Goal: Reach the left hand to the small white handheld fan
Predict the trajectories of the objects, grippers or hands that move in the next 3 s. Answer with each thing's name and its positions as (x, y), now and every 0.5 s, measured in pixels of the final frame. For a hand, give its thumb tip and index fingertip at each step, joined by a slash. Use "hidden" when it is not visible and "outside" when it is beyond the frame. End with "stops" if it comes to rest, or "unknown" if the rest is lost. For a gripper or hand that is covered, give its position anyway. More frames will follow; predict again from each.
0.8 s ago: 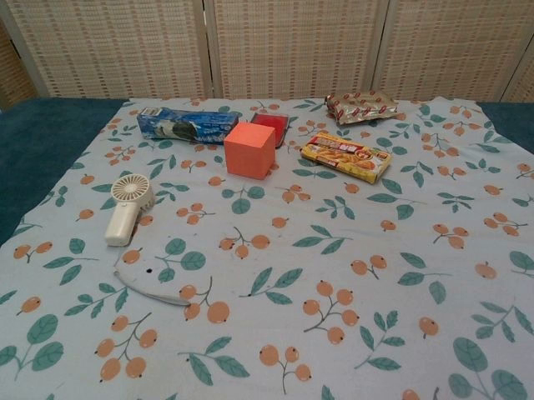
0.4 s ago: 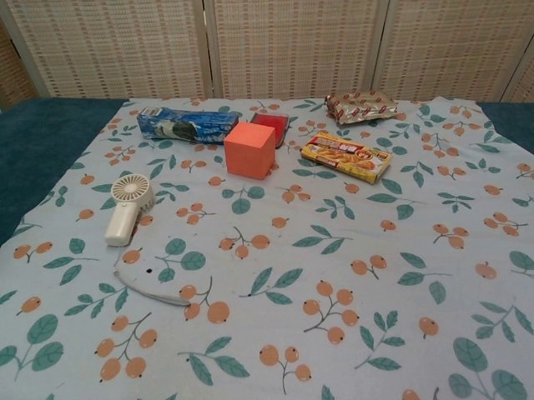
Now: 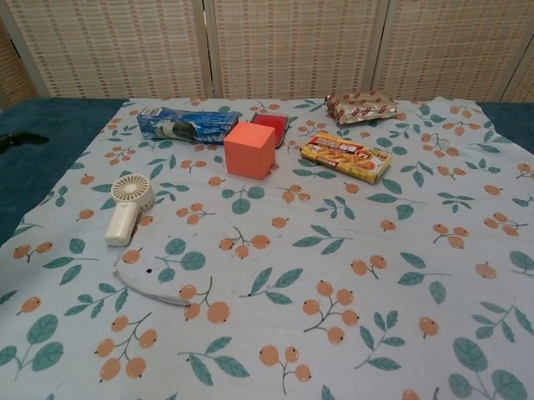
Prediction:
silver and black robot hand: (0, 177)/(48, 140) (71, 205)/(118, 170) (90, 224)/(137, 190) (87, 240)/(133, 208) (84, 236)/(130, 205) (79, 236)/(126, 203) (76, 240)/(123, 204)

